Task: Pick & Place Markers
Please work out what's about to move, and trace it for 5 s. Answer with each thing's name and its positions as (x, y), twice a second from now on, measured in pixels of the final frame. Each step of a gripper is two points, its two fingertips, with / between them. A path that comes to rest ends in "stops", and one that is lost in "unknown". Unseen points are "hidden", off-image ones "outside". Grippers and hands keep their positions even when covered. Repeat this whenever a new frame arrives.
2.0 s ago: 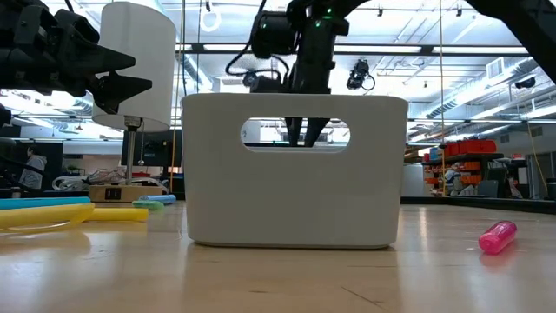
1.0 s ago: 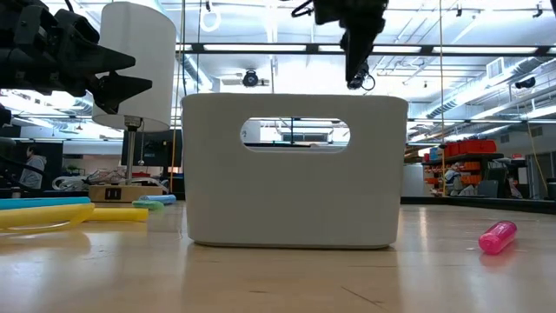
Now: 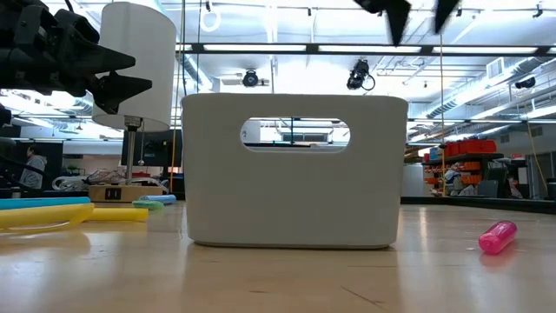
robot's right gripper: (433, 35)/(396, 46) outside/(521, 48) outside outside outside outside outside outside outside outside outside

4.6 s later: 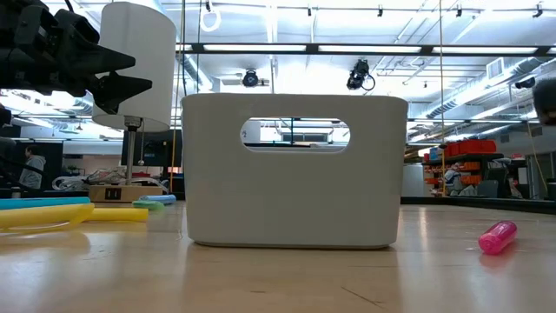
teal marker: hidden hidden (450, 3) (371, 23) (336, 38) (333, 79) (331, 120) hidden hidden hidden hidden
robot's right gripper: outside outside (443, 2)/(439, 6) (361, 24)/(362, 27) (324, 43)/(327, 45) (332, 70)/(335, 71) (331, 124)/(334, 125) (313, 159)/(317, 159) (311, 184)/(311, 185) (318, 187)/(327, 188) (312, 152)/(345, 158)

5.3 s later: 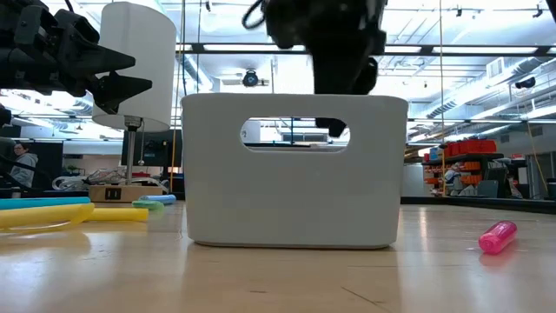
pink marker: (498, 237) (498, 237) (498, 237) (498, 237) (498, 237) (498, 237) (498, 237) (502, 238) (526, 233) (540, 173) (505, 65)
robot's right gripper: (319, 126)/(332, 136) (346, 85)/(318, 95) (406, 66)/(347, 79) (478, 52)/(391, 68) (526, 86)/(424, 98) (547, 165)/(435, 162) outside/(446, 215) outside/(477, 244) (541, 258)/(527, 256) outside/(545, 188) (510, 54)/(505, 62)

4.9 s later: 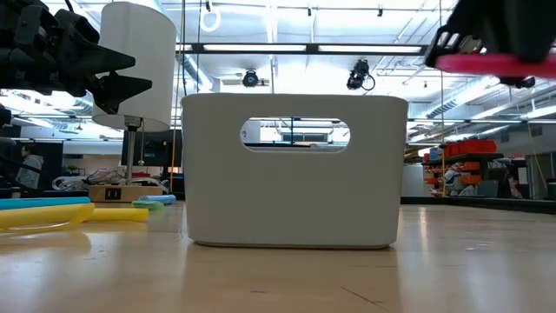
white plastic bin: (295, 170) (295, 170) (295, 170) (295, 170) (295, 170) (295, 170) (295, 170) (298, 170) (304, 170) stops
pink marker: (510, 65) (487, 63) (464, 60) (418, 78) (357, 111) hidden hidden hidden hidden hidden hidden
robot's right gripper: (525, 66)/(517, 74) (457, 57)/(461, 63) (452, 87)/(455, 88) (370, 58)/(373, 59) (328, 92)/(332, 93) (324, 144)/(328, 144) (324, 202)/(328, 202) (309, 208)/(340, 207) (290, 175)/(348, 174) (245, 123)/(286, 130) (181, 65)/(205, 74)

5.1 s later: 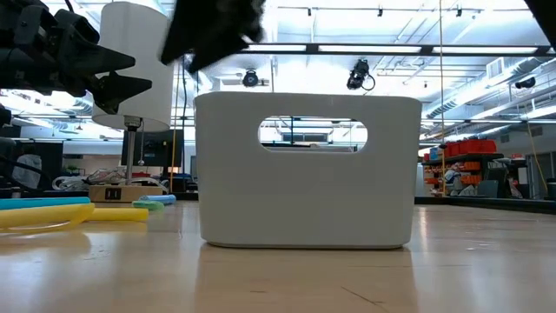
robot's left gripper: (152, 85)/(136, 64) (152, 85)/(136, 64) (152, 85)/(136, 64) (152, 86)/(136, 65) (152, 86)/(136, 65) (152, 86)/(136, 65) (152, 86)/(136, 65) (152, 86)/(136, 65) (152, 86)/(136, 65) (152, 86)/(136, 65) (149, 77)/(134, 51)
robot's right gripper: (167, 58)/(192, 67) (200, 28)/(220, 40) (276, 24)/(288, 39) (355, 79)/(362, 88) (390, 79)/(396, 89) (402, 110)/(407, 116) (414, 111)/(421, 120) (421, 83)/(427, 97) stops

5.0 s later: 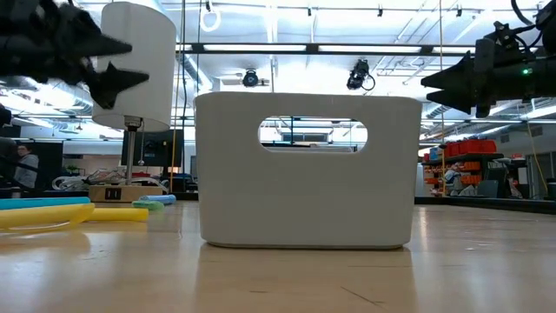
robot's left gripper: (149, 77)/(134, 51) (136, 87)/(141, 61) (120, 104)/(130, 77) (106, 100)/(121, 76) (94, 80)/(106, 58) (84, 48)/(82, 24) (80, 48)/(38, 21) (67, 46)/(21, 16) (79, 71)/(35, 55) (73, 114)/(40, 109) (68, 165)/(31, 166)

